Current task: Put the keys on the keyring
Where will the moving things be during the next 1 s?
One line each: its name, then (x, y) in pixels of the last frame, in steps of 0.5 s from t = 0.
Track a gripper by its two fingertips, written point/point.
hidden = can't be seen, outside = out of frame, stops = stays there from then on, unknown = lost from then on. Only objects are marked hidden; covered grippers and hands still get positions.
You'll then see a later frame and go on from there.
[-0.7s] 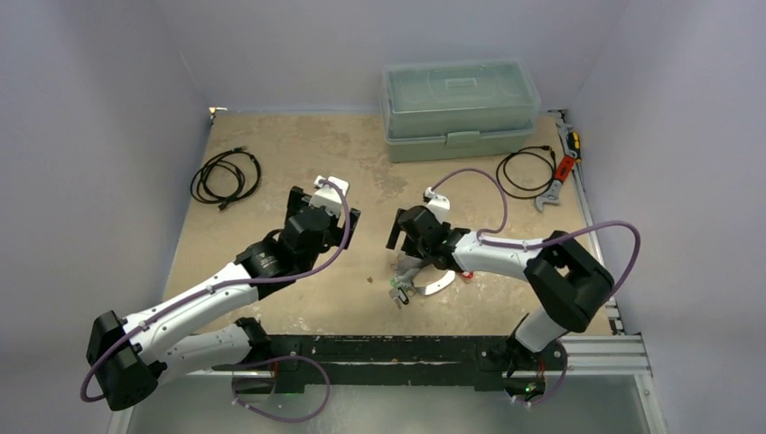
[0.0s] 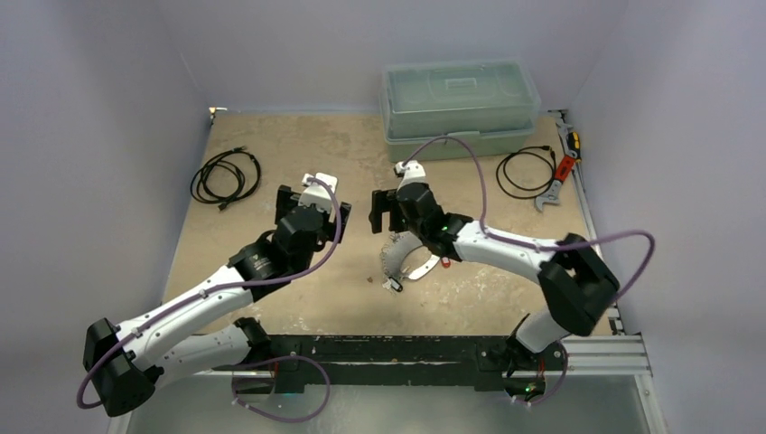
robot's left gripper: (297, 200)/(336, 212) (280, 190)/(323, 192) (275, 191)/(319, 192)
robot's right gripper: (371, 215)/(403, 210) (417, 181)/(453, 180) (441, 190)/(474, 190)

